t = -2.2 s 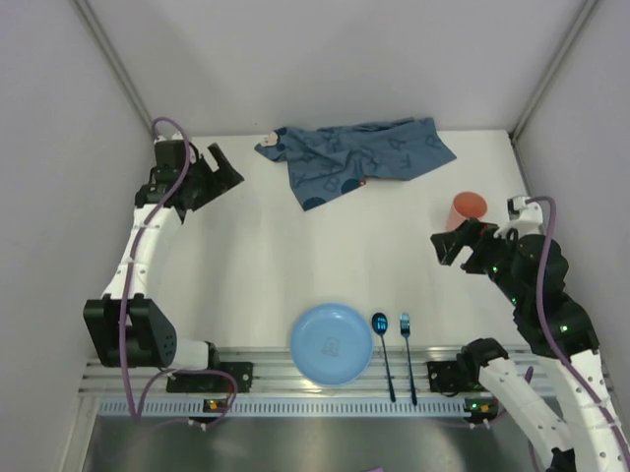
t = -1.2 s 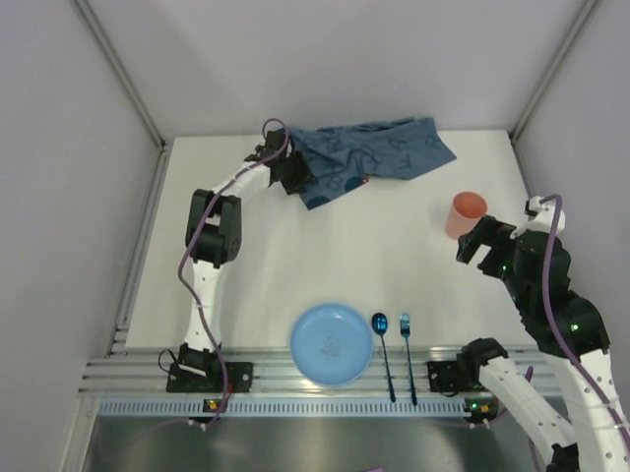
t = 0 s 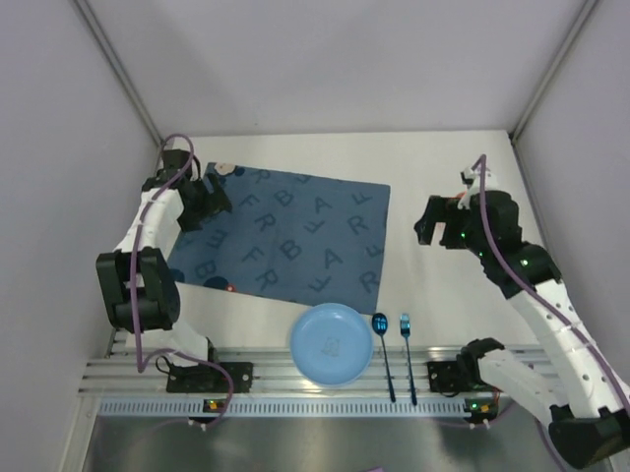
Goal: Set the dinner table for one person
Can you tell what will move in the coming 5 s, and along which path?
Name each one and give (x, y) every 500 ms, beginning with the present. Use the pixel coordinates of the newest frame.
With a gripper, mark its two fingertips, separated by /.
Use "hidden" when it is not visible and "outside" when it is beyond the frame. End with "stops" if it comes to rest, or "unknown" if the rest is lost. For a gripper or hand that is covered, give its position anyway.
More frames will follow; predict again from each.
blue letter-print placemat: (282, 236) (282, 236) (290, 236) (316, 236) stops
salmon pink cup: (466, 215) (466, 215) (466, 215) (466, 215) (466, 215) (465, 216) (461, 214) (427, 194) (399, 184) stops
robot's left gripper: (202, 228)/(230, 212) (218, 238)/(246, 223) (217, 241)/(245, 227) (220, 251)/(248, 236) (223, 243)/(250, 228) (222, 248)/(249, 233) (220, 251)/(247, 236) (221, 248)/(248, 233) (220, 249)/(247, 233) (223, 254)/(251, 240) (272, 288)/(300, 285)
robot's right gripper: (417, 225)/(453, 226) (368, 251)/(368, 251) (375, 253)/(375, 253) (419, 236)/(419, 236) (408, 170)/(444, 173) (442, 194)/(477, 201) (446, 212)/(446, 212) (407, 174)/(408, 174) (383, 187)/(384, 187) (362, 188)/(394, 187) (392, 171)/(431, 172)

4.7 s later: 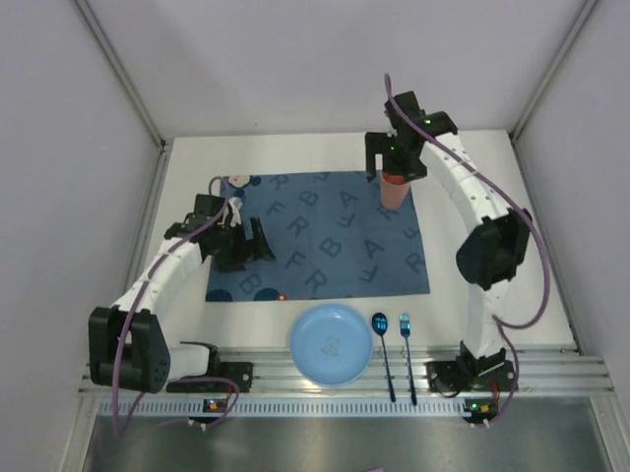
light blue plate: (332, 343) (332, 343) (342, 342) (339, 304) (322, 253) (317, 232) stops
blue metallic spoon: (385, 354) (385, 354) (385, 353) (390, 350) (395, 347) (395, 347) (395, 347) (395, 347) (393, 344) (378, 320) (372, 278)
robot's left gripper: (246, 268)/(274, 258) (281, 308)/(310, 307) (298, 330)/(316, 330) (307, 319)/(307, 319) (272, 250)/(272, 250) (281, 238)/(288, 236) (258, 242)/(284, 234) (246, 241)/(274, 233) (236, 249)/(265, 242) (230, 251)/(261, 244) (229, 240)/(261, 231)
robot's right gripper: (369, 180)/(403, 180) (410, 202)/(450, 204) (428, 236)/(469, 238) (436, 251)/(477, 252) (427, 272)/(465, 270) (412, 292)/(446, 290) (389, 318)/(416, 317) (384, 345)/(397, 343) (390, 354)/(397, 353) (384, 337)/(385, 337) (369, 263)/(370, 263)

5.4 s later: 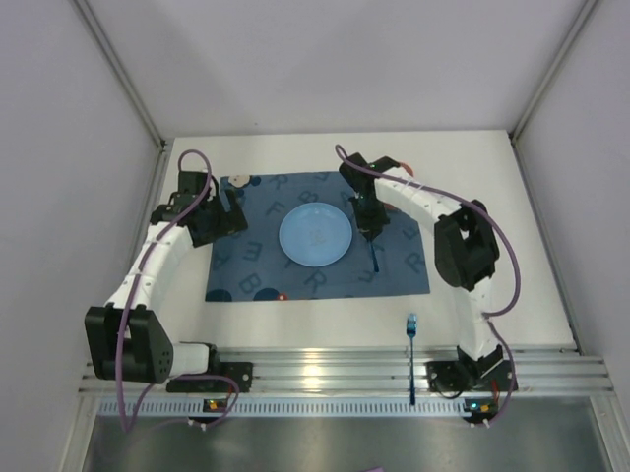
blue metallic fork: (411, 358) (411, 358) (411, 358) (411, 358) (411, 358) (410, 352) (379, 284) (364, 258) (361, 254) (360, 245) (316, 224)
robot's left gripper: (215, 239)/(245, 227) (222, 244)/(251, 232) (228, 239)/(257, 227) (234, 245)/(261, 231) (234, 265)/(262, 250) (229, 279)/(258, 265) (261, 277)/(288, 271) (323, 256)/(345, 260) (351, 281)/(366, 287) (368, 286)/(368, 286) (324, 267)/(325, 267)
robot's right gripper: (371, 240)/(371, 240) (367, 240)/(372, 239) (368, 244)/(382, 243) (404, 307)/(423, 309) (400, 351)/(418, 353) (409, 353)/(409, 353) (375, 258)/(375, 258) (363, 249)/(363, 249) (361, 246)/(361, 246) (352, 239)/(373, 245) (345, 216)/(380, 221)

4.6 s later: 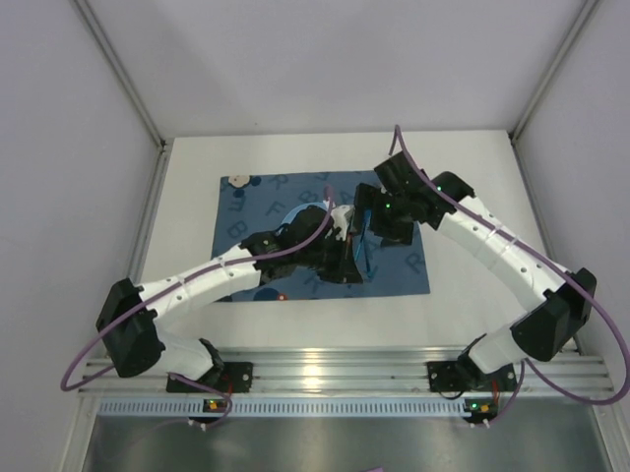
blue metallic fork: (360, 242) (300, 218) (260, 220) (255, 240) stops
robot's left gripper: (362, 282)/(362, 282) (306, 258)/(306, 258) (267, 253)/(267, 253) (251, 260)/(254, 260) (227, 254)/(246, 251) (220, 231)/(251, 224) (206, 250)/(237, 247) (208, 238)/(237, 235) (203, 233)/(234, 228) stops
robot's right gripper: (347, 236)/(380, 244) (355, 219)/(392, 223) (377, 247)/(414, 250) (377, 252)/(414, 254) (376, 254)/(412, 254) (427, 233)/(460, 233) (424, 253)/(456, 260) (438, 258)/(471, 264) (418, 253)/(453, 256) (324, 282)/(356, 265) (338, 322)/(373, 307)

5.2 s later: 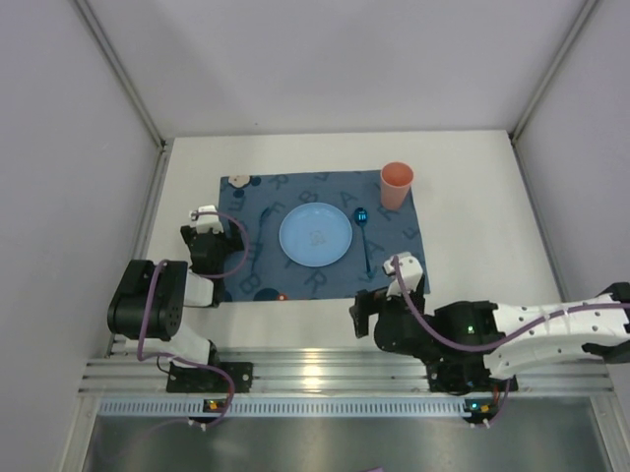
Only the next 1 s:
robot's right gripper: (352, 306)/(389, 294) (382, 249)/(419, 244) (412, 240)/(445, 237)

